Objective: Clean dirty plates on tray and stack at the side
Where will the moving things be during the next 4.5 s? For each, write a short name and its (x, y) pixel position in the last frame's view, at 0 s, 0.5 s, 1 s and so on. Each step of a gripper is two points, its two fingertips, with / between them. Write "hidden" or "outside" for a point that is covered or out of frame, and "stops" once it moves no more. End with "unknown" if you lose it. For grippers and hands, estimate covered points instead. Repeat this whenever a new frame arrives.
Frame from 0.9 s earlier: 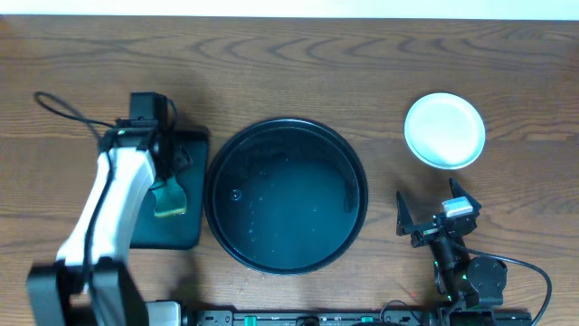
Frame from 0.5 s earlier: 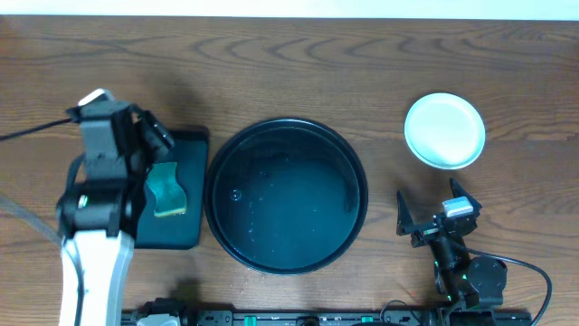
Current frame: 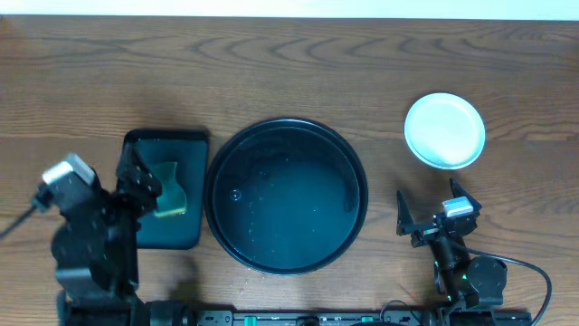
robot's left gripper: (93, 168)/(131, 147) (111, 175)/(145, 162) (105, 178)/(139, 168) (120, 184)/(152, 171) (133, 193)/(165, 180) stops

